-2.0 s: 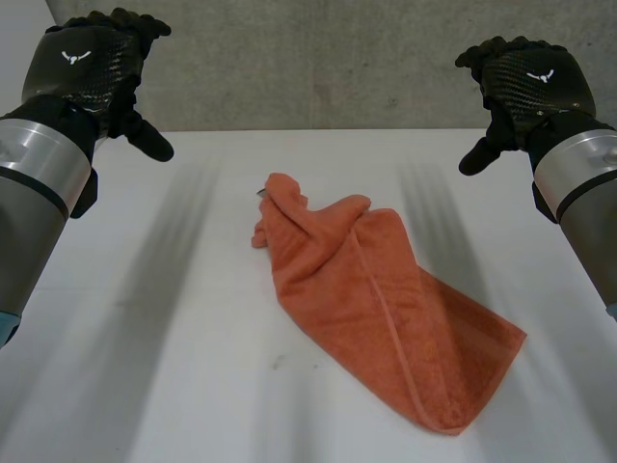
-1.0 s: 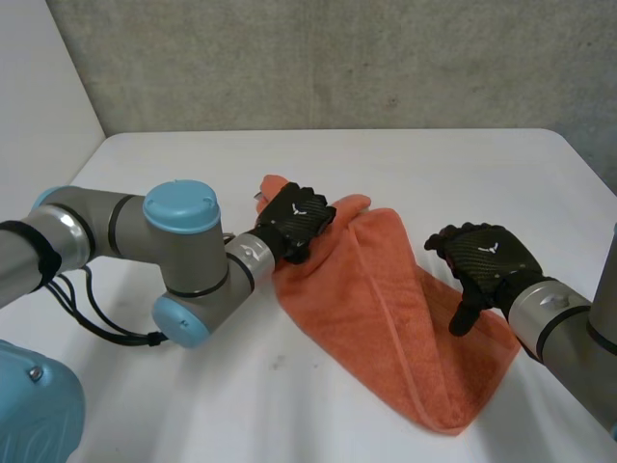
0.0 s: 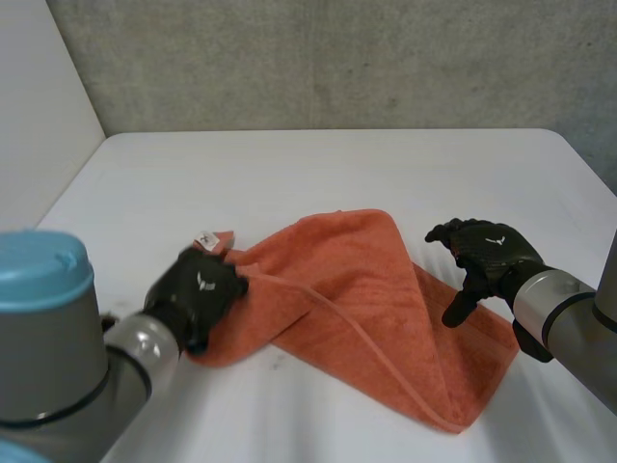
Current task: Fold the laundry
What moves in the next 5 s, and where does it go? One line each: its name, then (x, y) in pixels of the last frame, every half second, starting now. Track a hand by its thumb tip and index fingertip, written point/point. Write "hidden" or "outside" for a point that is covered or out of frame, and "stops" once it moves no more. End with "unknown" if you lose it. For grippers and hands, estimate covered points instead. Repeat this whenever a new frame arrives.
orange towel: (362, 311) (362, 311) (362, 311) (342, 292) (326, 273) (326, 283) (328, 46) (316, 223) (318, 227) (326, 234) (326, 234)
left robot hand: (207, 342)/(244, 287) (251, 289)/(281, 241) (244, 308)/(276, 260) (224, 223)/(248, 178) (192, 183)/(206, 147) (182, 300)/(201, 264) outside (172, 254)/(183, 215) (161, 270)/(175, 225) stops
right robot hand: (448, 321)/(428, 238) (451, 333)/(431, 250) (453, 348)/(431, 265) (447, 382)/(417, 293) (419, 384)/(405, 323) (487, 304)/(449, 255) outside (465, 274)/(443, 233) (475, 282)/(459, 241) (489, 275)/(458, 232) (499, 287)/(468, 246)

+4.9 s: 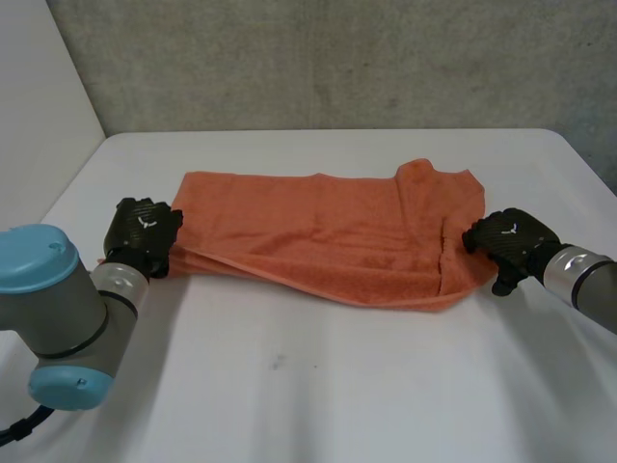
orange towel: (326, 234) (326, 233) (326, 232) (335, 238) (345, 244) (351, 257) (353, 264) (353, 258) (352, 248) (351, 242) (351, 241)
left robot hand: (163, 273)/(177, 228) (163, 275)/(178, 230) (164, 277)/(178, 232) (155, 289)/(169, 243) (147, 301)/(160, 253) (128, 321)/(146, 279) (134, 275)/(150, 237) (149, 243)/(166, 191) (164, 220)/(184, 149) (179, 215)/(202, 138) (195, 239)/(219, 172)
right robot hand: (500, 289)/(469, 247) (492, 279)/(462, 242) (483, 269)/(455, 237) (520, 276)/(496, 245) (557, 283)/(538, 252) (571, 320)/(544, 286) (578, 299)/(554, 267) (568, 262)/(552, 218) (555, 226)/(547, 165) (534, 212)/(529, 144) (503, 232)/(492, 171)

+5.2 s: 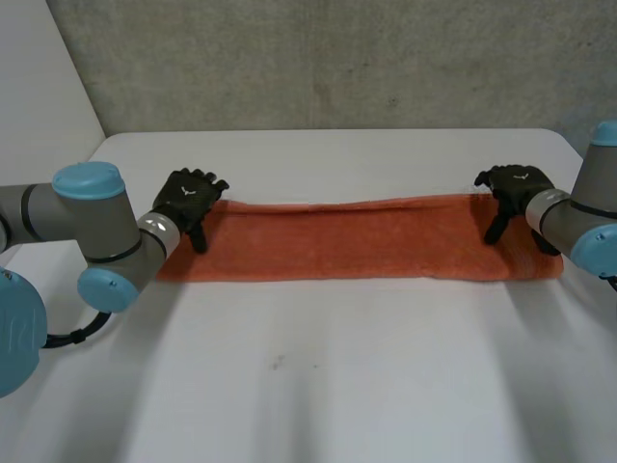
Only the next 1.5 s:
orange towel: (351, 241) (378, 244) (406, 248) (422, 250)
left robot hand: (202, 249)/(226, 185) (193, 259)/(219, 191) (185, 269)/(212, 196) (180, 275)/(208, 200)

